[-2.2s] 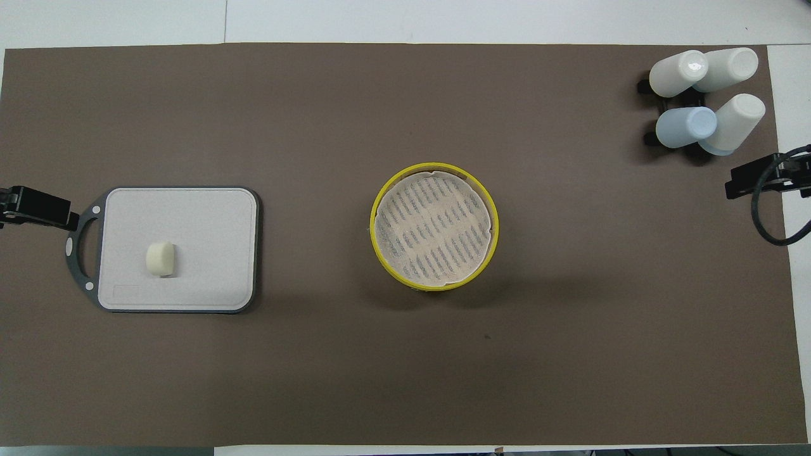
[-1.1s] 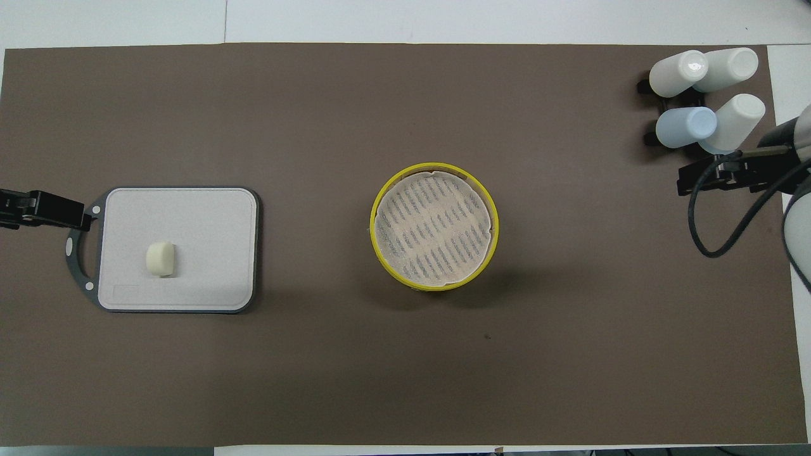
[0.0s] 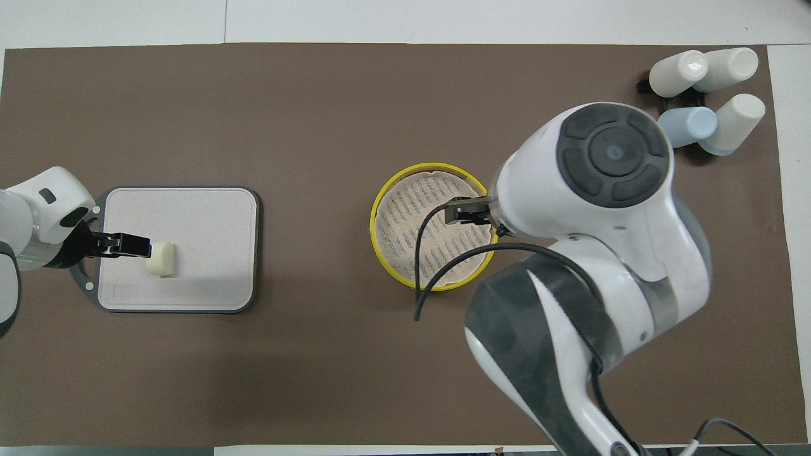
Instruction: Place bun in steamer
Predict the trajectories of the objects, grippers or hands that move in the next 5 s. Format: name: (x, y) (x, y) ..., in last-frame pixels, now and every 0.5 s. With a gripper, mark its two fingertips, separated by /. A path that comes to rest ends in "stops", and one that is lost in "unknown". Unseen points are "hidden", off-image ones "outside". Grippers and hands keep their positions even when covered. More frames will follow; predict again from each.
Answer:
small white bun: (160, 258) (160, 258) (160, 258) (160, 258) (160, 258) (160, 258) (160, 258) (160, 258) (161, 258) (180, 242) (250, 223)
yellow-rimmed steamer lid: (435, 227) (435, 227) (435, 227) (435, 227) (435, 227) (435, 227) (446, 222) (496, 187) hidden hidden hidden
robot's left gripper: (143, 250)/(90, 250) (164, 256)/(115, 254) (166, 254)/(119, 250) (167, 255)/(121, 251) (170, 255)/(125, 251) (171, 255)/(126, 251) (173, 254)/(129, 250) (171, 254)/(133, 250) (164, 253)/(151, 252) (181, 239)/(168, 239) (257, 210)/(243, 213)
robot's right gripper: (524, 214)/(463, 216) (438, 222)/(382, 222) (404, 223)/(352, 221) (404, 221)/(353, 219) (397, 227)/(349, 226) (394, 229)/(357, 229) (377, 229)/(372, 229) (425, 188)/(420, 188) (479, 172)/(474, 172) (489, 172)/(484, 173) (499, 167)/(494, 167)

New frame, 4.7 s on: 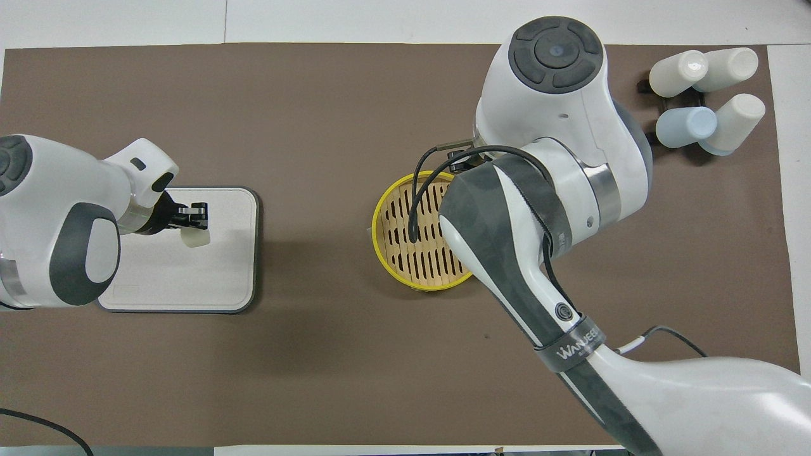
small white bun: (194, 229) (294, 222) (371, 237) hidden hidden hidden (433, 250) hidden hidden hidden hidden
yellow-rimmed steamer lid: hidden hidden hidden (631, 142) (625, 143) (625, 143) (607, 150) hidden (466, 229) (452, 228) (440, 222)
robot's left gripper: (203, 221)/(190, 222) (302, 211)/(289, 214) (374, 225)/(359, 227) (424, 240)/(410, 241) (441, 245)/(426, 245) (453, 238)/(407, 242) (383, 215)/(332, 225) (266, 208)/(214, 215) (171, 218)/(119, 220) (135, 220)/(78, 220) (95, 220)/(30, 219)
robot's right gripper: (489, 172)/(484, 173) (502, 166)/(497, 167) (506, 165)/(501, 166) (559, 147)/(554, 148) (554, 148)/(548, 149) (554, 148)/(548, 149) (544, 150)/(539, 151) (459, 176)/(453, 177) (399, 226)/(394, 226) (391, 235)/(386, 235) (376, 221)/(371, 221)

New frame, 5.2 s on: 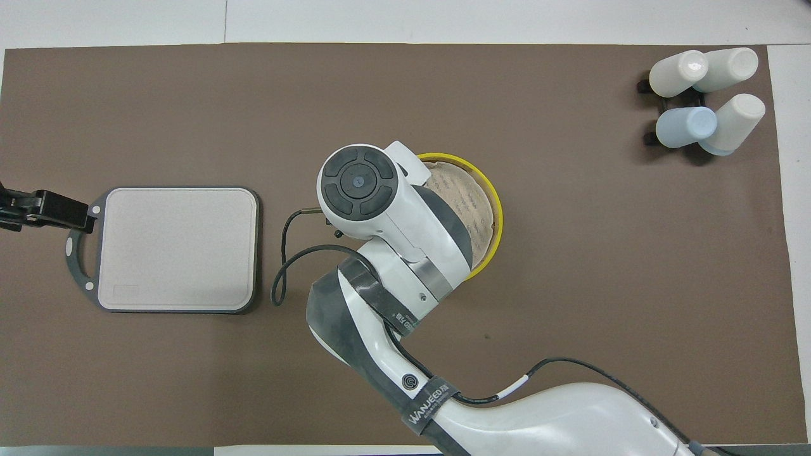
robot's left gripper: (86, 224)/(17, 223) (74, 229)/(3, 228) (71, 224)/outside (68, 216)/outside stops
robot's right gripper: (375, 220)/(370, 220) (373, 212)/(368, 212) (369, 217)/(364, 217) (374, 224)/(370, 224) (376, 227)/(371, 227) (383, 228)/(365, 228) (426, 190)/(377, 186) (504, 153)/(449, 157) (581, 144)/(520, 153) (663, 167)/(598, 179) (706, 182)/(640, 190)

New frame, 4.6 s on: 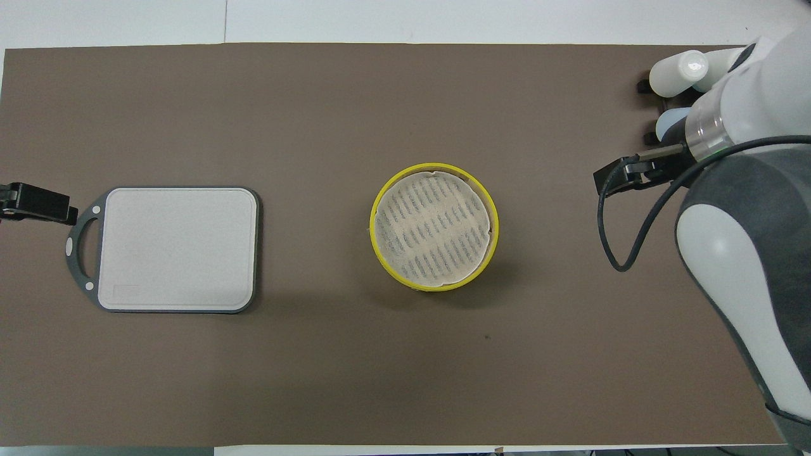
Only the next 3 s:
robot's right gripper: (668, 178)/(604, 190) (726, 180)/(660, 186) (748, 178)/(682, 183) (746, 179)/(680, 184) (752, 177)/(685, 185) (751, 184)/(685, 192) (751, 184)/(685, 192)

